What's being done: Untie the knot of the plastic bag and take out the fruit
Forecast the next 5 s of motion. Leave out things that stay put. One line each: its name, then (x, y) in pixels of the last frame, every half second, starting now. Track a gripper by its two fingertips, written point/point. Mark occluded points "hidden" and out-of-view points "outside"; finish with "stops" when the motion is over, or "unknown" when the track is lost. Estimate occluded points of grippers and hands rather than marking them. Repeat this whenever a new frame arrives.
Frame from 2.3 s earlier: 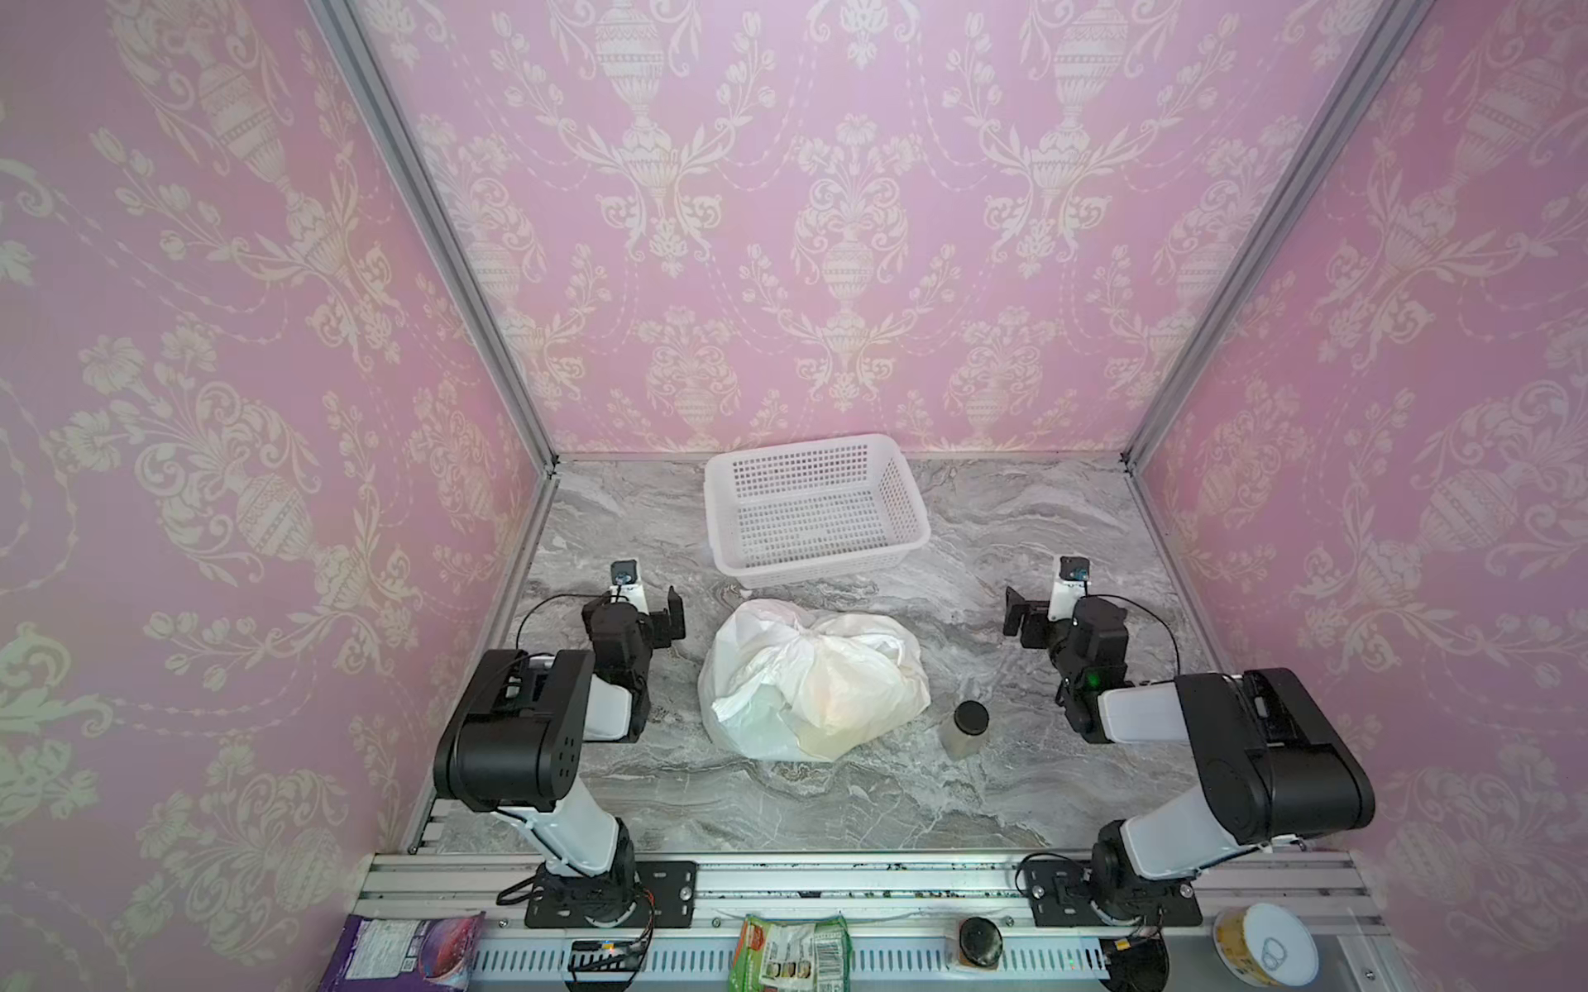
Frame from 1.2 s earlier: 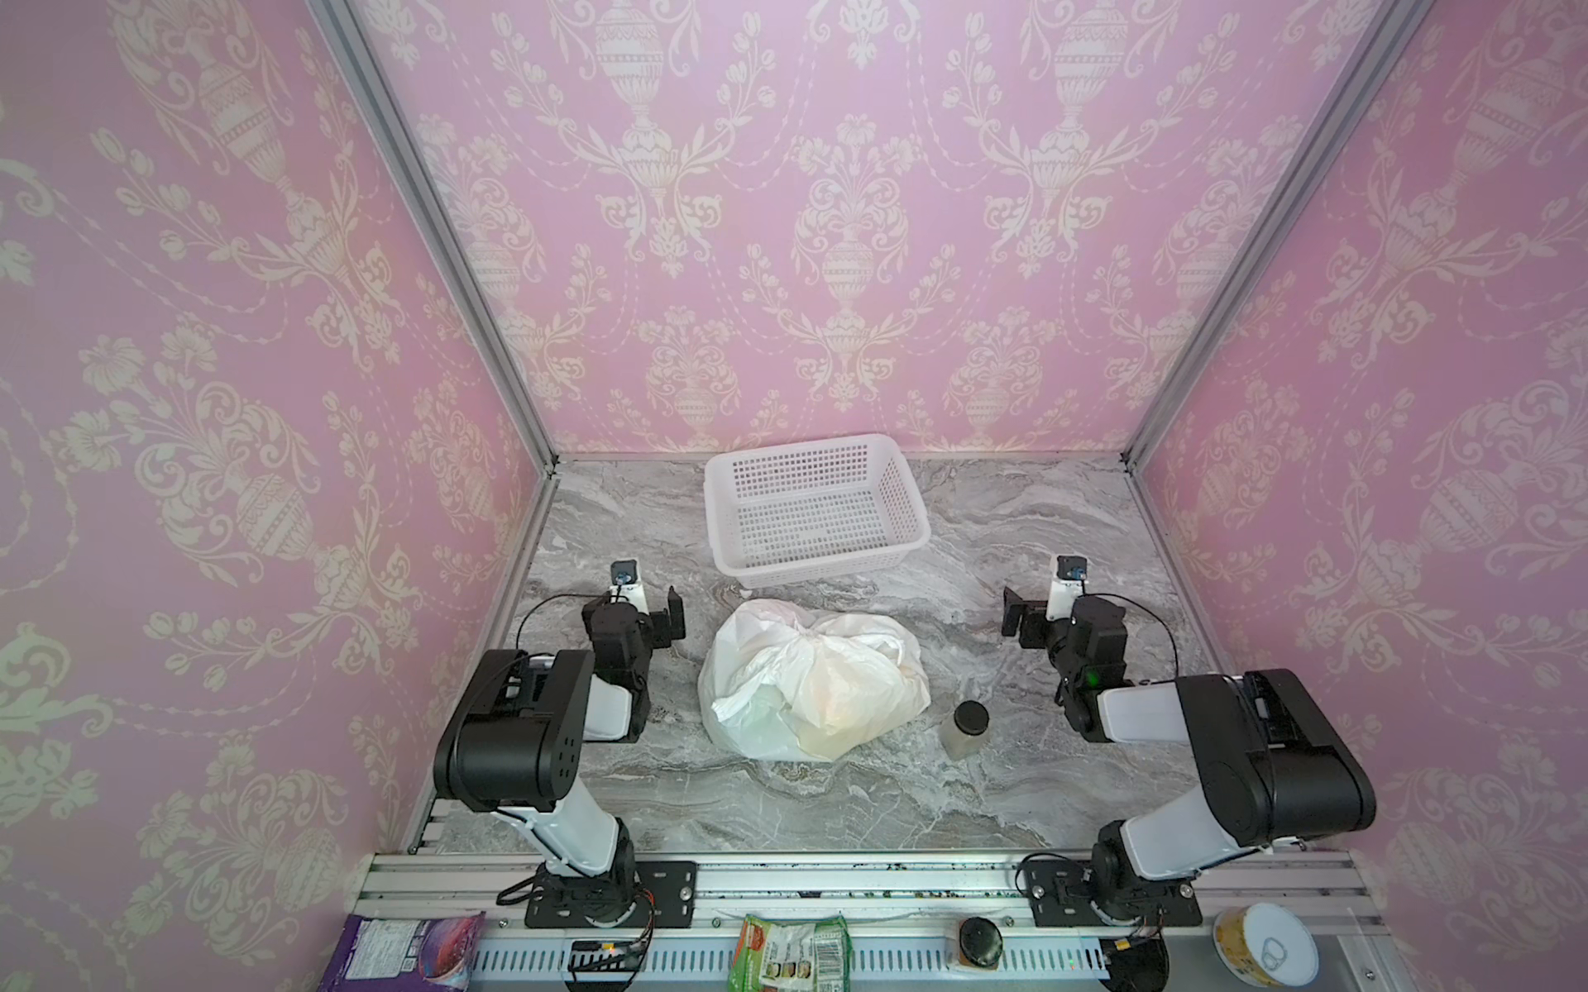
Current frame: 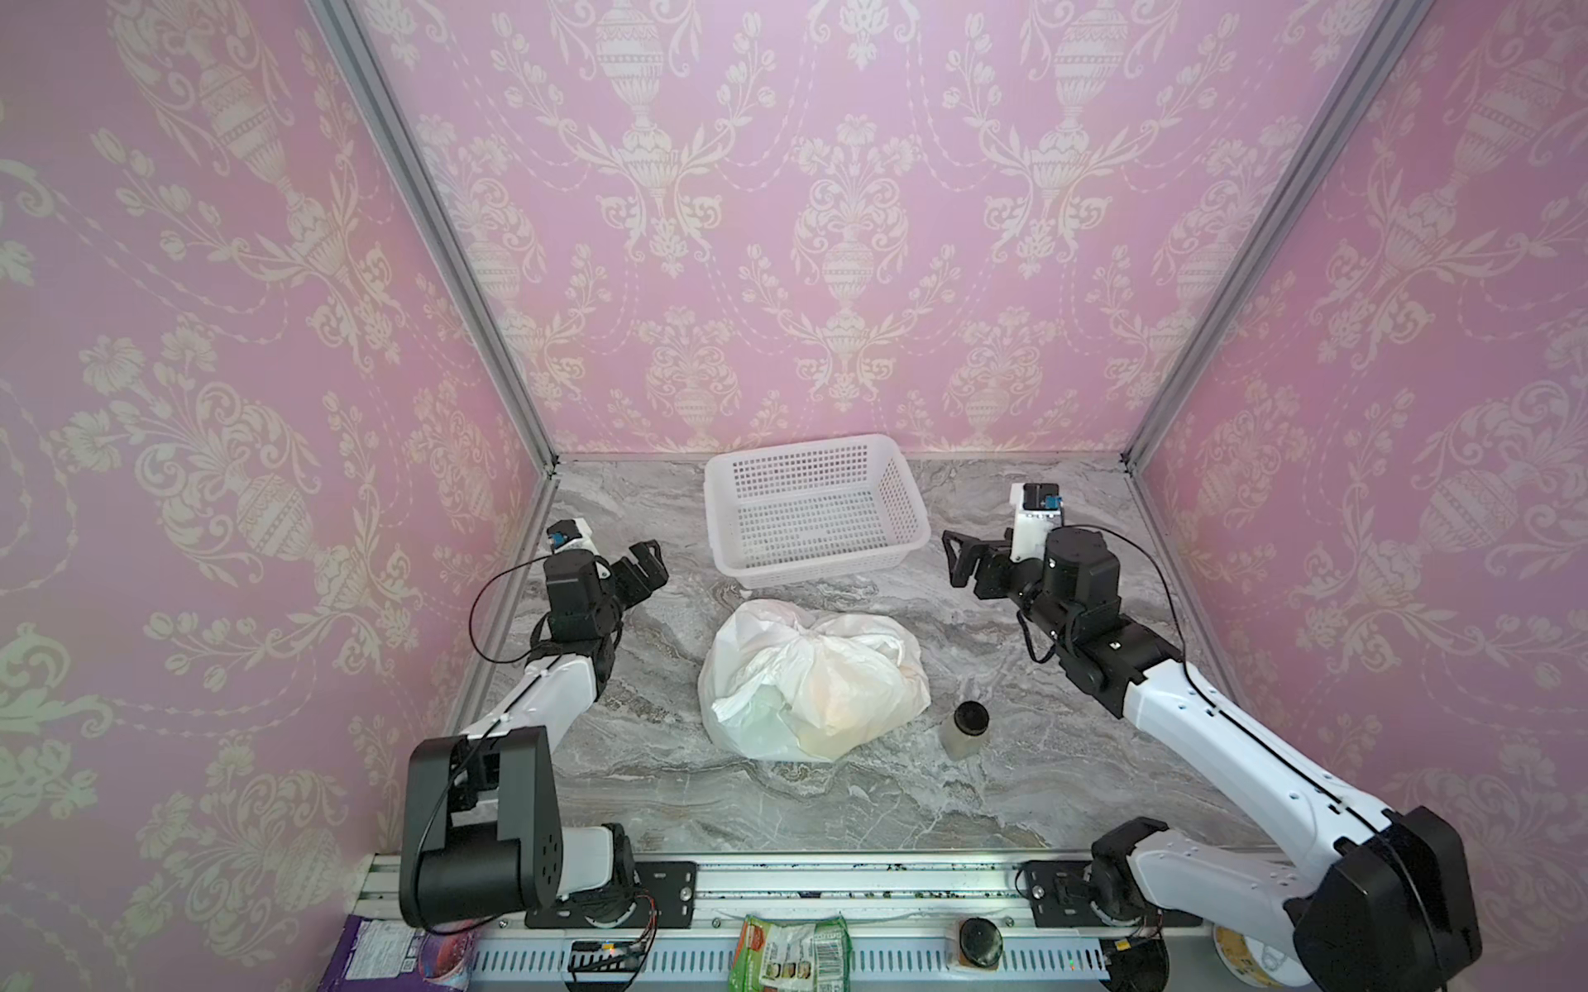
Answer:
robot's left gripper: (608, 571)/(655, 544) (578, 592)/(626, 560) (661, 614)/(710, 601) (674, 628)/(728, 619) (650, 624)/(701, 589) (632, 614)/(683, 575) (682, 629)/(733, 613) (698, 622)/(745, 611) (716, 627)/(759, 621) (740, 642)/(784, 637) (765, 634)/(782, 632)
robot's right gripper: (945, 534)/(1002, 532) (822, 578)/(875, 542) (824, 657)/(873, 614) (799, 680)/(841, 635) (781, 673)/(803, 646) (809, 658)/(810, 656) (809, 693)/(830, 653) (780, 663)/(797, 639) (799, 661)/(799, 661) (796, 676)/(796, 676) (792, 682)/(792, 682)

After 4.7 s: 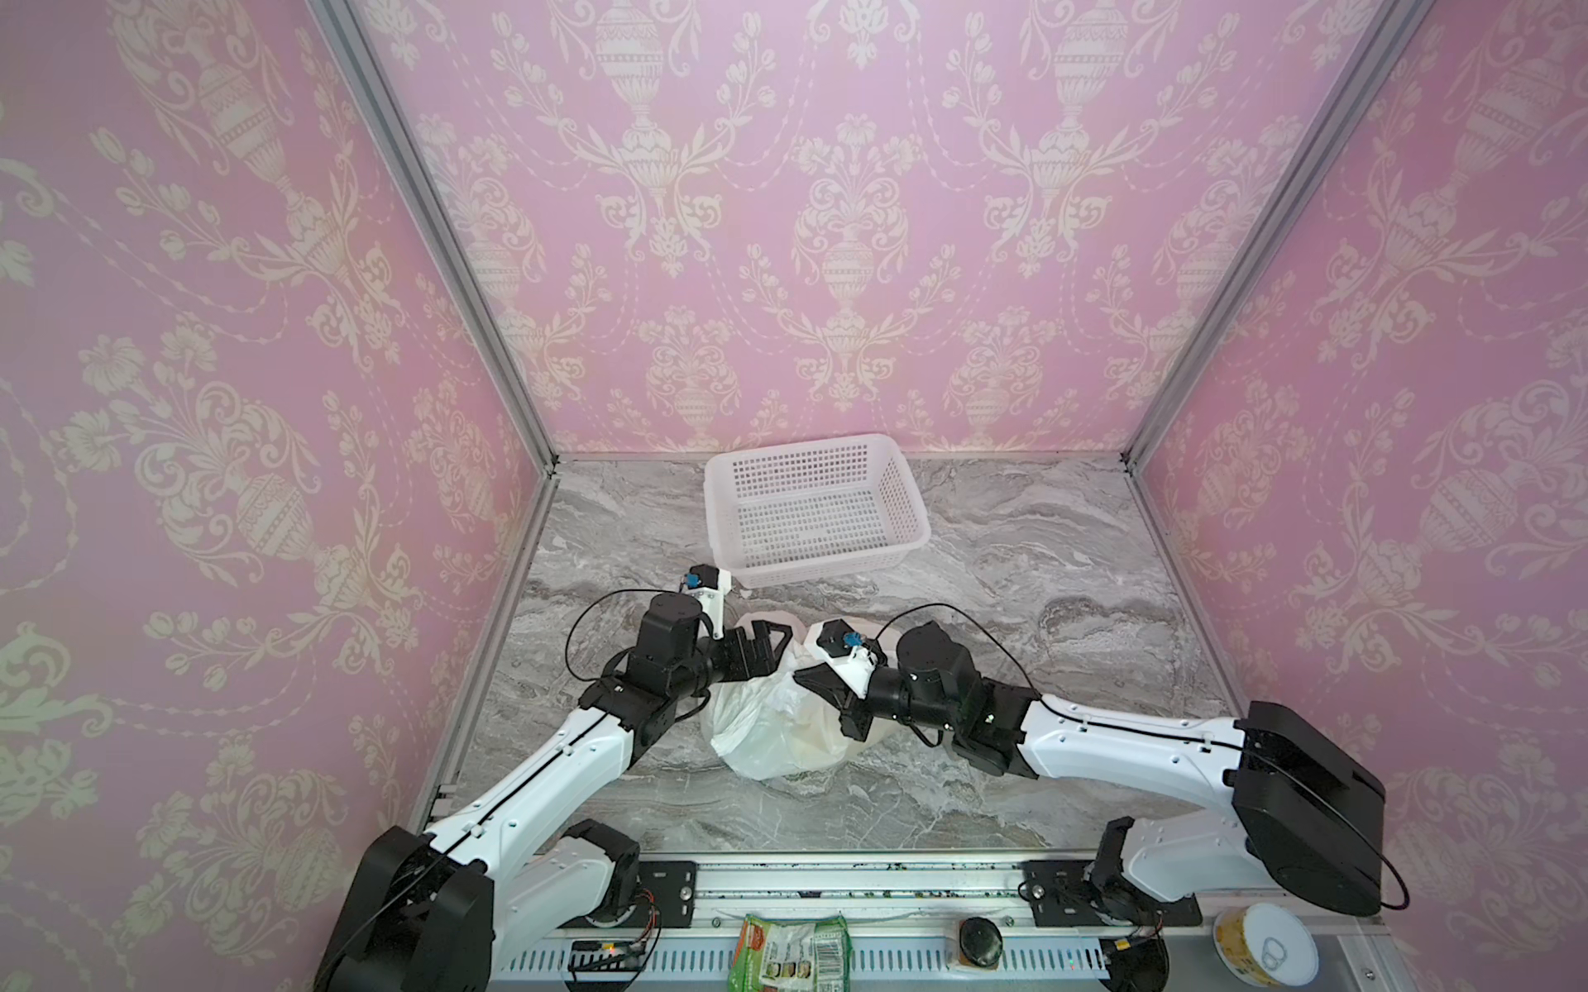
white plastic bag: (797, 692) (797, 687) (764, 636) (764, 625) (773, 643) (774, 645) (779, 643) (792, 640) (800, 644) stops
orange oblong mango: hidden hidden hidden (794, 640) (806, 665) (811, 656) (824, 634) (832, 625) (835, 627) stops
robot's left gripper: (745, 638)/(790, 632) (772, 627)/(773, 627) (704, 557)/(705, 557) (704, 543)/(705, 543) (727, 583)/(728, 583) (720, 582)/(721, 582) (707, 582)/(707, 582) (696, 585)/(718, 586) (706, 592)/(767, 613) (745, 597)/(807, 626) (740, 562)/(806, 583)
robot's right gripper: (794, 679)/(794, 679) (792, 678)/(792, 678) (823, 649)/(823, 649) (844, 666)/(858, 646) (807, 638)/(836, 602) (822, 635)/(822, 634) (883, 611)/(884, 611) (900, 604)/(900, 604) stops

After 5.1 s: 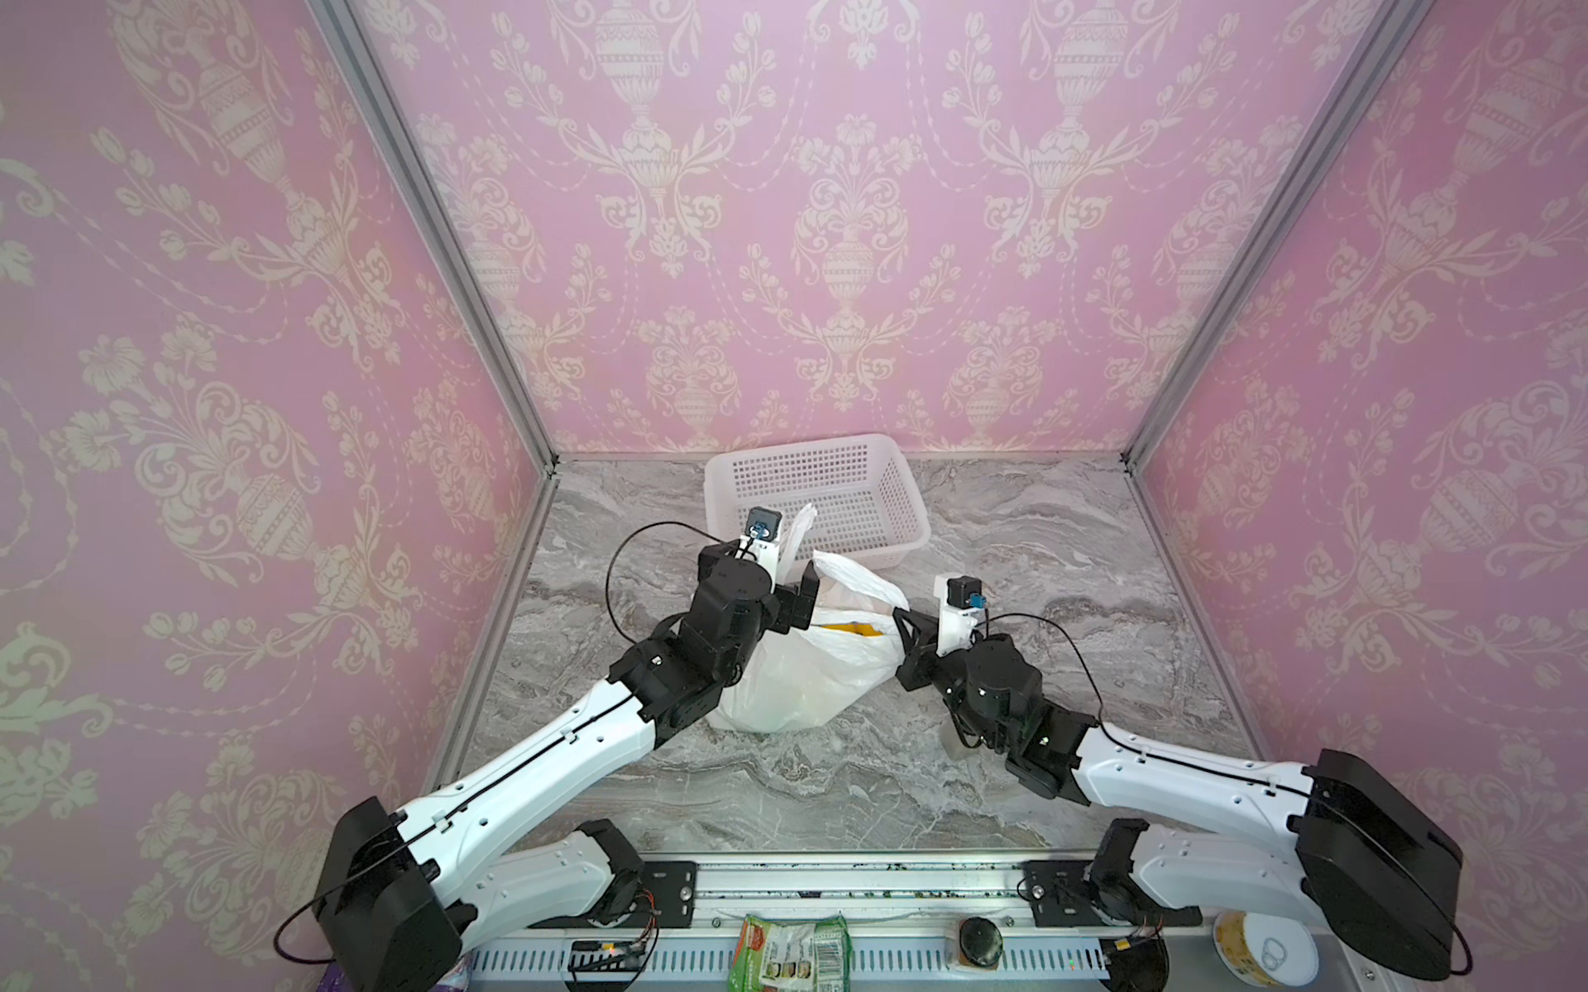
white plastic bag: (804, 647) (805, 648) (806, 649) (807, 647) (810, 643) (811, 645) (807, 625) (784, 560) (734, 562) (746, 594) (757, 618)
robot's left gripper: (741, 545)/(810, 565) (752, 548)/(819, 572) (766, 539)/(814, 557) (784, 540)/(785, 540) (781, 535)/(782, 536) (780, 539)/(781, 539) (730, 507)/(731, 508) (665, 432)/(666, 432) (615, 459)/(616, 459) (641, 545)/(641, 545) (643, 563)/(644, 563)
robot's right gripper: (896, 611)/(896, 611) (901, 612)/(901, 612) (906, 612)/(906, 612) (897, 615)/(930, 606) (848, 570)/(893, 550) (872, 558)/(897, 548) (895, 522)/(895, 521) (903, 453)/(904, 453) (805, 413)/(805, 413) (779, 446)/(817, 441) (944, 462)/(991, 476)

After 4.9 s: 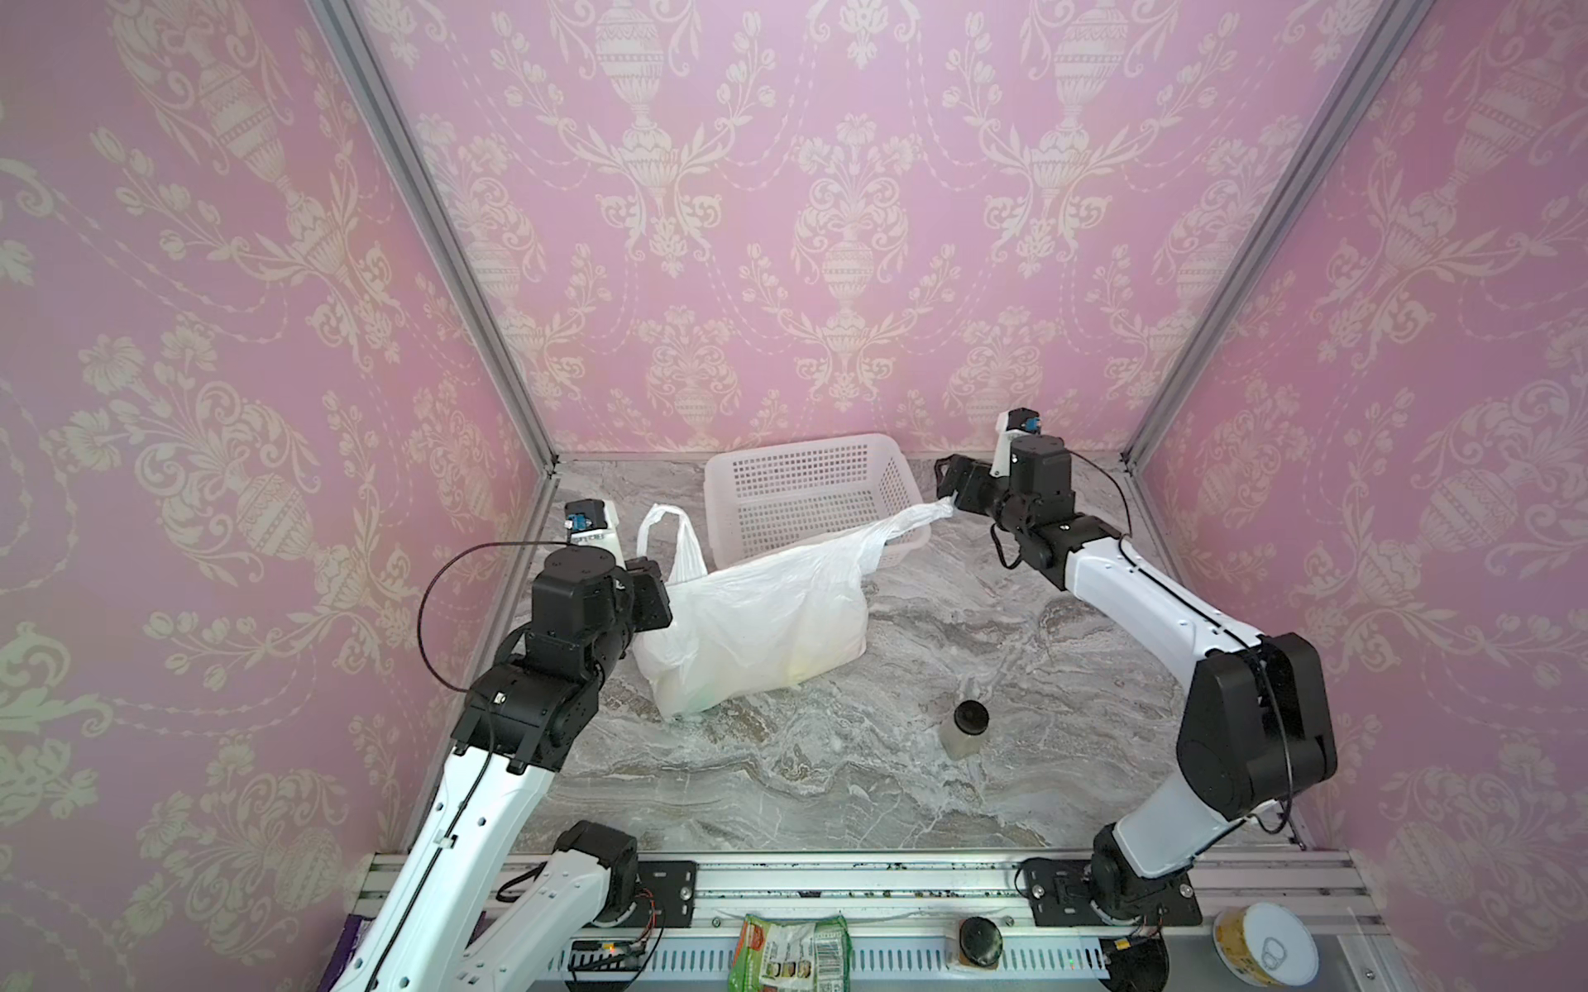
white perforated basket: (816, 508) (816, 508) (868, 518) (916, 534) (960, 560) (973, 561) (1022, 588) (1033, 594) stops
robot's left gripper: (645, 563)/(646, 563) (634, 562)/(635, 562) (631, 563)/(631, 563) (633, 565)/(633, 565) (633, 565)/(633, 565) (631, 566)/(632, 566) (630, 566)/(631, 566) (652, 572)/(653, 571) (688, 588)/(689, 588) (685, 598)/(685, 598) (653, 596)/(679, 595)
robot's right gripper: (935, 464)/(983, 476) (894, 487)/(934, 497) (928, 518)/(952, 524) (1015, 602)/(1037, 612) (989, 575)/(1030, 590) (880, 590)/(928, 582) (918, 587)/(941, 587) (927, 546)/(966, 550) (796, 629)/(840, 608) (752, 610)/(800, 602) (808, 615)/(809, 615)

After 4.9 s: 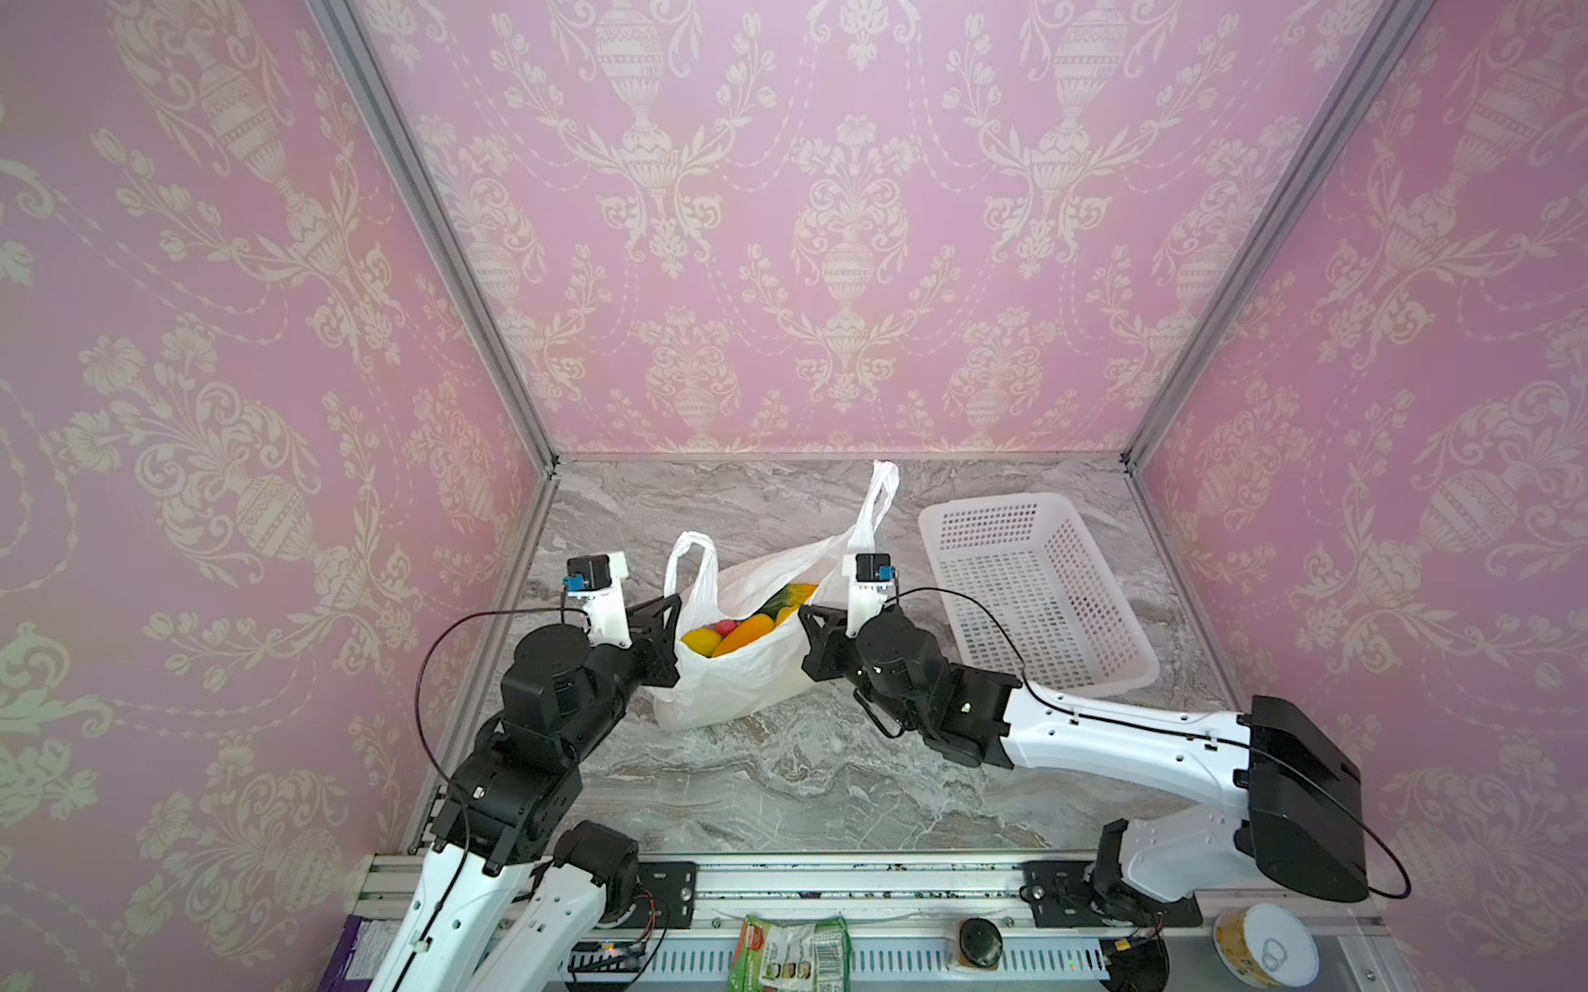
white plastic bag: (762, 622) (758, 629) (761, 632) (762, 632) (760, 613) (797, 554) (806, 555) (806, 570) stops
red round fruit: (727, 635) hidden hidden hidden (767, 610) (796, 590) (791, 593) (779, 600) stops
long yellow fruit: hidden (762, 665) (766, 663) (767, 662) (772, 662) (806, 595) (821, 580) (825, 587) stops
orange oblong mango: (744, 635) (786, 631) (794, 634) hidden (797, 627) (783, 588) hidden hidden (789, 560) stops
dark green avocado: (777, 603) hidden hidden hidden (782, 588) hidden hidden hidden (814, 533) stops
round yellow-orange fruit: (801, 595) (808, 599) (813, 602) (814, 603) (811, 594) hidden hidden (831, 563) stops
robot's left gripper: (673, 599)/(681, 599) (631, 518)/(688, 518) (754, 530)/(810, 552) (754, 580)/(811, 615) (756, 560)/(757, 561) (744, 417)/(744, 418) (773, 525)/(774, 526) (774, 528)/(784, 534) (705, 560)/(765, 585) (705, 587)/(706, 587) (730, 595)/(731, 595)
robot's right gripper: (801, 609)/(801, 609) (819, 633)/(819, 633) (829, 642)/(829, 642) (832, 641)/(833, 641) (835, 639)/(835, 639) (831, 636)/(850, 635) (823, 639)/(880, 621) (861, 615)/(865, 614) (872, 611)/(872, 611) (844, 624)/(894, 603) (737, 647)/(758, 630)

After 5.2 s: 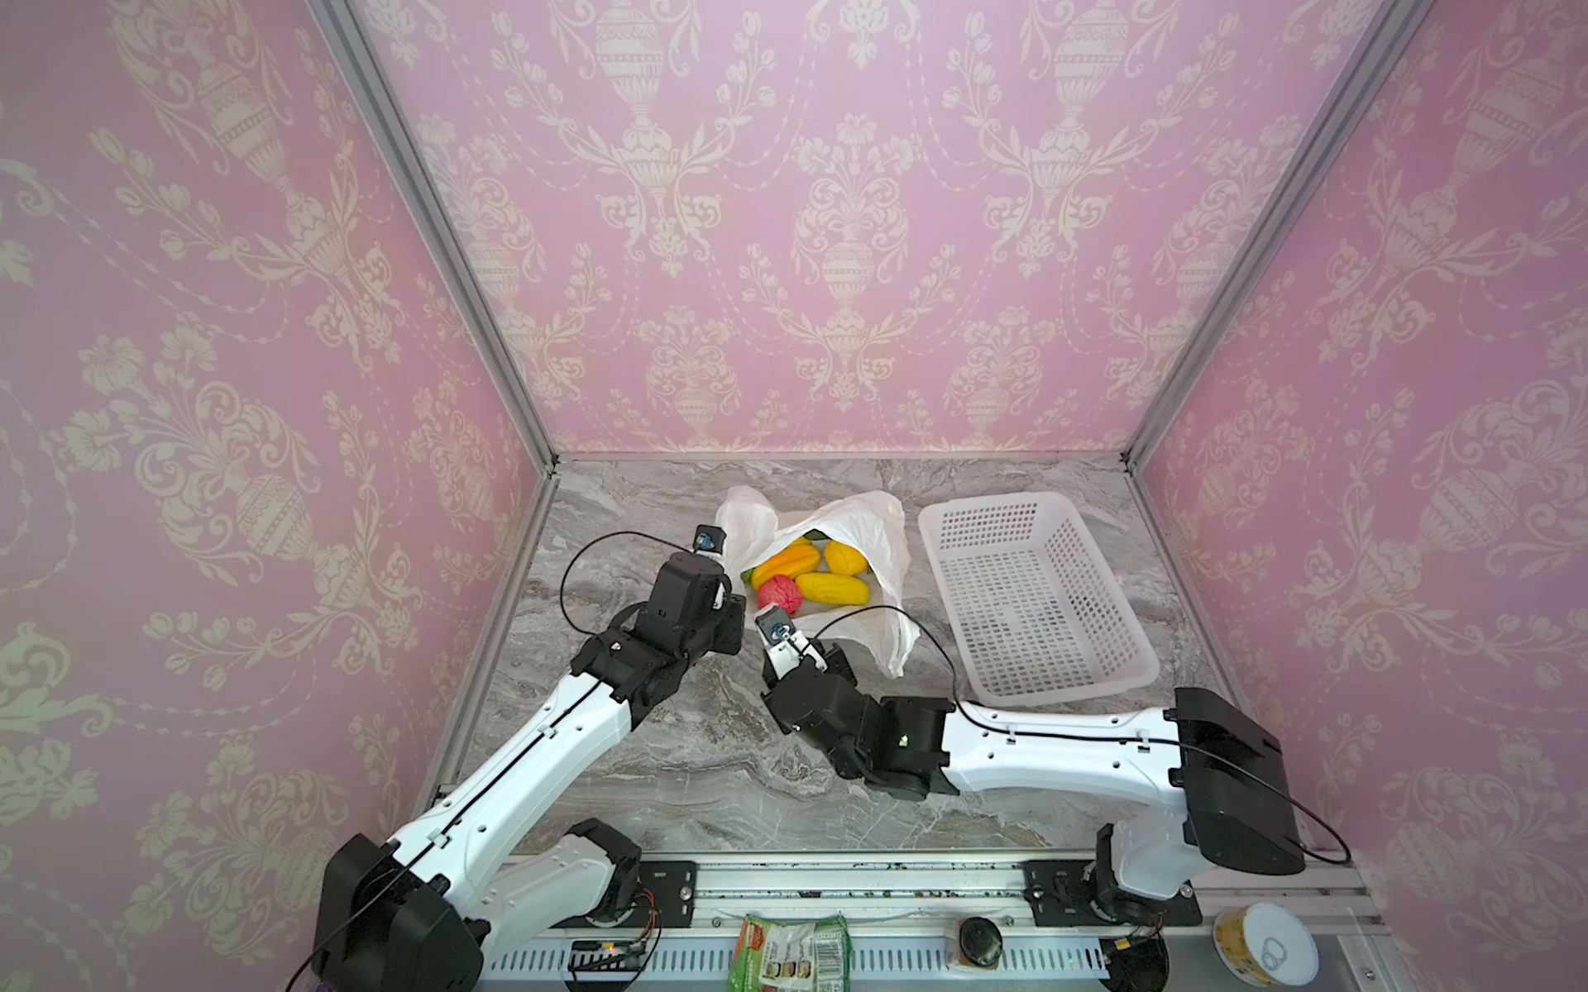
red round fruit: (779, 600) (779, 600) (777, 600) (777, 600) hidden hidden (774, 618) (878, 629) (1057, 594) (1010, 615) (996, 619)
robot's right gripper: (765, 652)/(785, 639) (781, 615)/(811, 606) (770, 663)/(815, 649) (752, 609)/(810, 594) (752, 591)/(807, 577) (753, 600)/(788, 589) (750, 609)/(786, 588) (842, 626)/(880, 595) (1032, 566)/(1078, 577) (993, 594)/(1030, 603) (980, 595)/(1026, 604)

